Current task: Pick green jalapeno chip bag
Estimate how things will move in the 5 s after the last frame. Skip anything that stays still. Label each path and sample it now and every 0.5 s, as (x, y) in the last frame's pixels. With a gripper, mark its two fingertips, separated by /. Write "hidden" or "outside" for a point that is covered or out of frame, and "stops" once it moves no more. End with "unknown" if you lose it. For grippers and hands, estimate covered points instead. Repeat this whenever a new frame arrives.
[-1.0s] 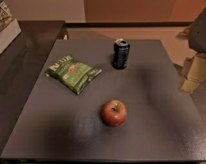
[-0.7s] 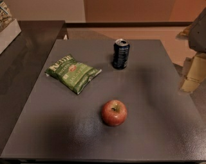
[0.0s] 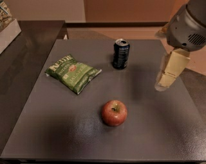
robot gripper: (159, 89)/(156, 36) (139, 86)/(137, 34) (120, 83)/(120, 35) (101, 80)/(102, 35) (89, 82)/(90, 40) (87, 85)/(88, 46) (87, 88)/(85, 51) (84, 89)/(81, 53) (84, 91)/(79, 56) (83, 89)/(79, 61) (82, 86)/(79, 67)

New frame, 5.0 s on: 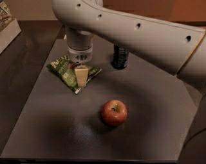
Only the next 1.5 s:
green jalapeno chip bag: (73, 72) (74, 67) (72, 58) (71, 52)
robot gripper: (82, 86)/(79, 67) (80, 76)/(79, 68) (80, 66)/(80, 60) (81, 60)/(80, 54)

